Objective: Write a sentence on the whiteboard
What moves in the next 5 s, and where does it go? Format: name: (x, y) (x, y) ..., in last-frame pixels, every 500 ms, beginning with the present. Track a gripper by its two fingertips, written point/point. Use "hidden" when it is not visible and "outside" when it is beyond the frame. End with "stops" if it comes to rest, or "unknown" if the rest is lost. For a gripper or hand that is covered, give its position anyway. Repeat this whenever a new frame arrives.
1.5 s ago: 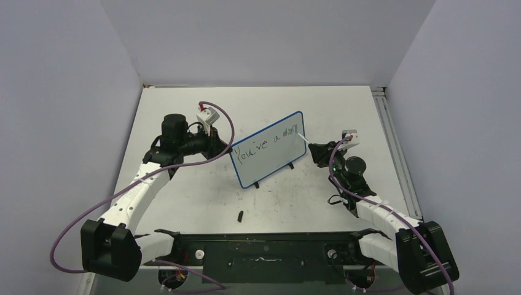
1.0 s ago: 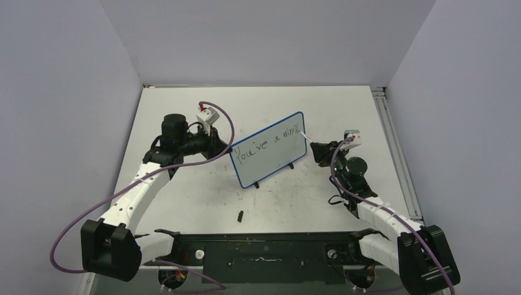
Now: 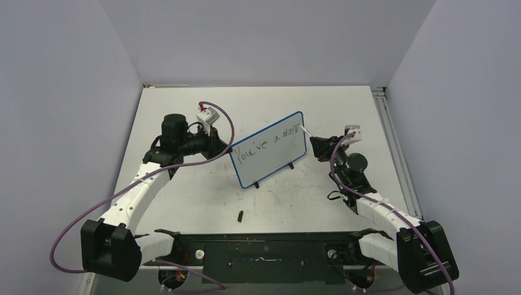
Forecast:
white marker pen: (309, 134) (310, 137) (310, 140) (310, 138) (311, 133) (310, 133) (299, 144) (277, 166) (264, 178) stops
robot's right gripper: (312, 137)/(315, 137) (313, 137)/(317, 137) (313, 144)/(316, 144) (313, 138)/(316, 138) (314, 136)/(318, 136) (315, 135)/(318, 134) (307, 144)/(310, 143) (280, 172)/(283, 170) (267, 178)/(270, 176) stops

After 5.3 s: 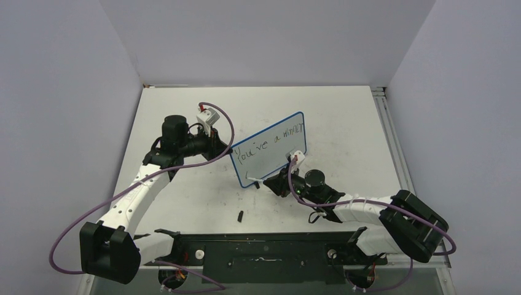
white marker pen: (260, 181) (262, 176) (265, 177) (268, 174) (269, 174) (269, 174) (268, 175) (271, 174) (271, 174) (271, 172) (271, 169)
robot's right gripper: (265, 180)/(267, 178) (266, 174)/(269, 172) (270, 177)/(272, 176) (272, 176)/(275, 174) (273, 175)/(275, 174) (273, 175)/(276, 173) (272, 176)/(274, 174) (275, 175)/(278, 174) (275, 175)/(278, 173) (272, 176)/(275, 174) (274, 171)/(277, 169)

